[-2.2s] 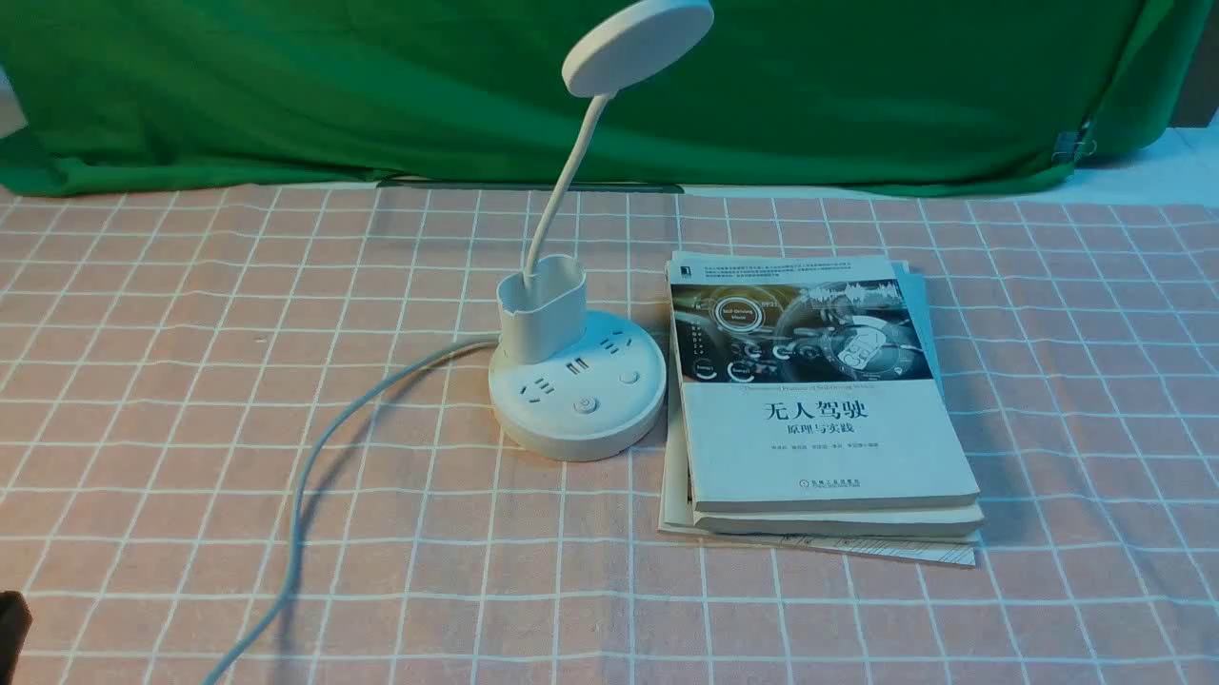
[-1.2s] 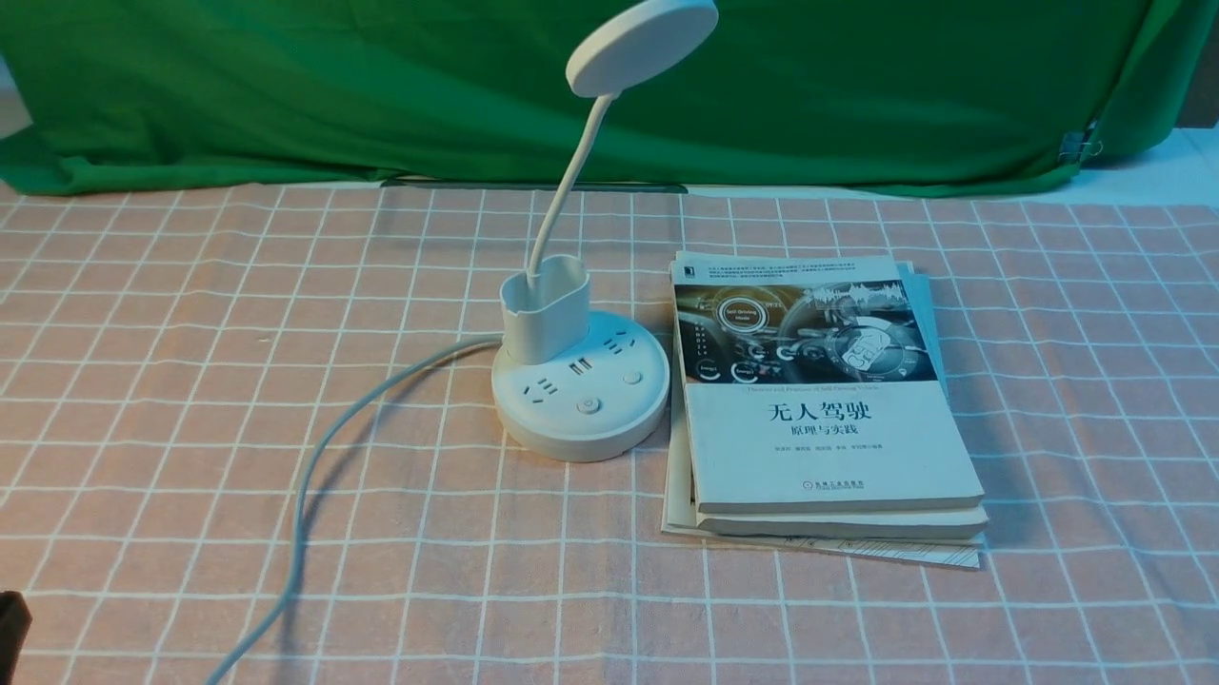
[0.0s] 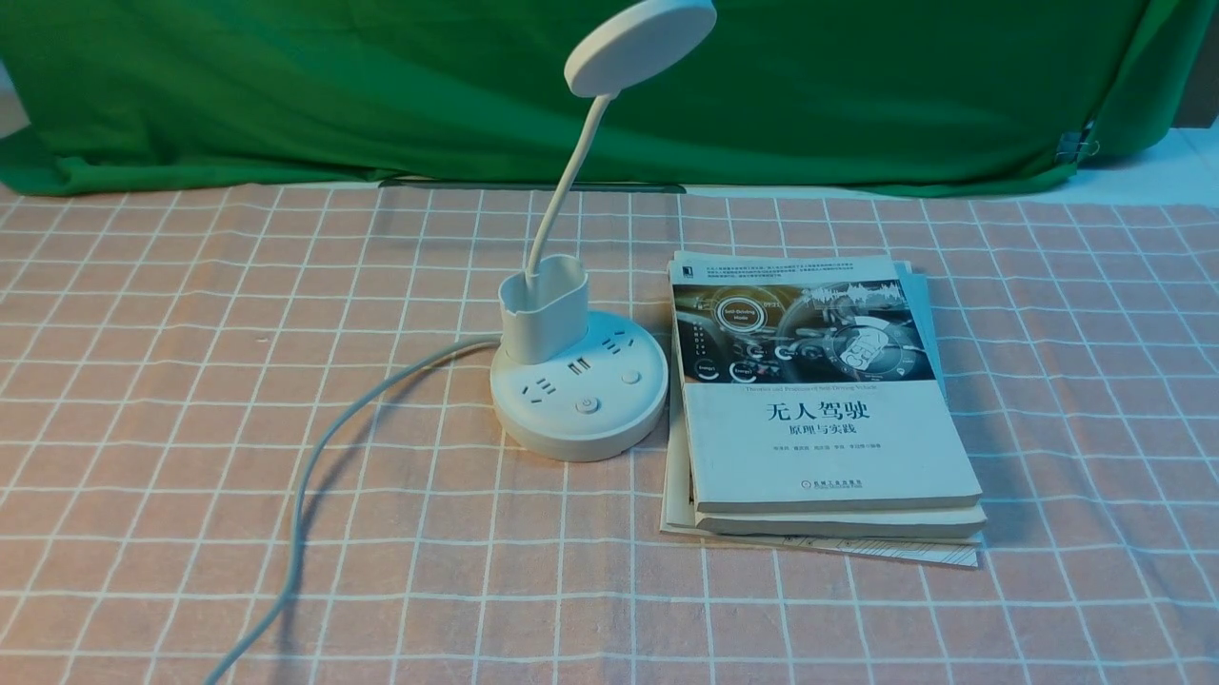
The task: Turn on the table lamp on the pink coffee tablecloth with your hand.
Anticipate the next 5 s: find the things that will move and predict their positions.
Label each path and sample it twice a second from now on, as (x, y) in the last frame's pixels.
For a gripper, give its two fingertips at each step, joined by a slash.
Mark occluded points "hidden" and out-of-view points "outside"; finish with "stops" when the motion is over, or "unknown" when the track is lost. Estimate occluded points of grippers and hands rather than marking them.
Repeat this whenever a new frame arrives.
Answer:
robot's left gripper: outside outside outside outside (477, 389)/(480, 391) (635, 319)/(638, 320) (641, 357)/(644, 358) (634, 376)/(637, 378) (630, 397)/(632, 399) (618, 399)/(620, 401) (621, 411)/(623, 412)

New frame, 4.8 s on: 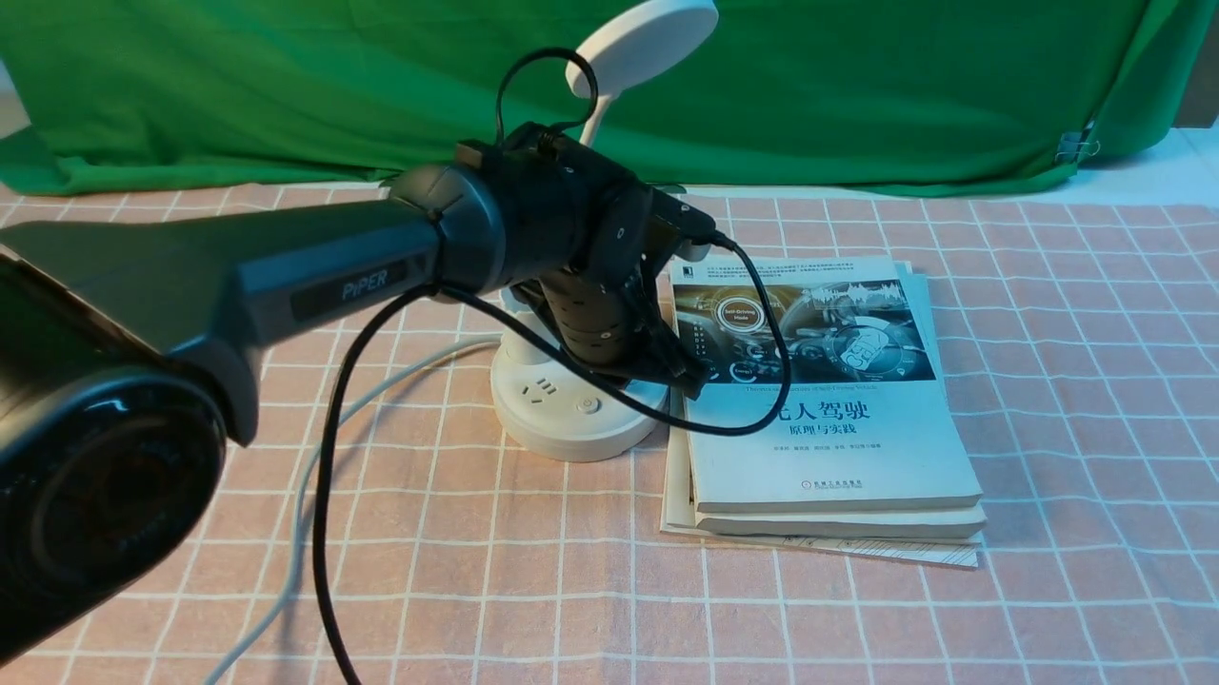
robot's left gripper: (622, 405)/(624, 406) (626, 407)/(628, 409) (655, 357)/(657, 358) (644, 375)/(647, 376) (646, 376)/(648, 378) (645, 324)/(648, 326) (639, 362)/(642, 363) (644, 384)/(646, 385) (629, 381)/(632, 383) (517, 371)/(521, 372) (278, 513)/(282, 515)

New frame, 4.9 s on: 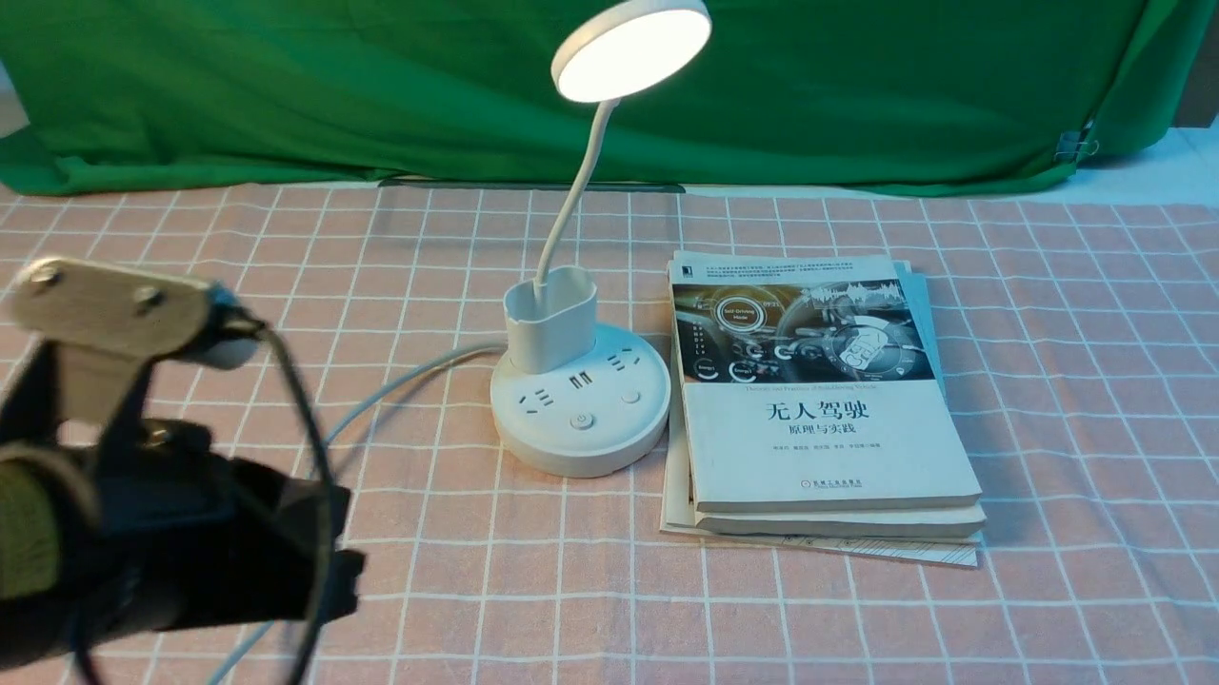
robot's left gripper: (324, 505)/(328, 506) (139, 542)/(143, 544) (125, 443)/(129, 444) (98, 353)/(101, 354) outside outside (5, 614)/(8, 614) stops

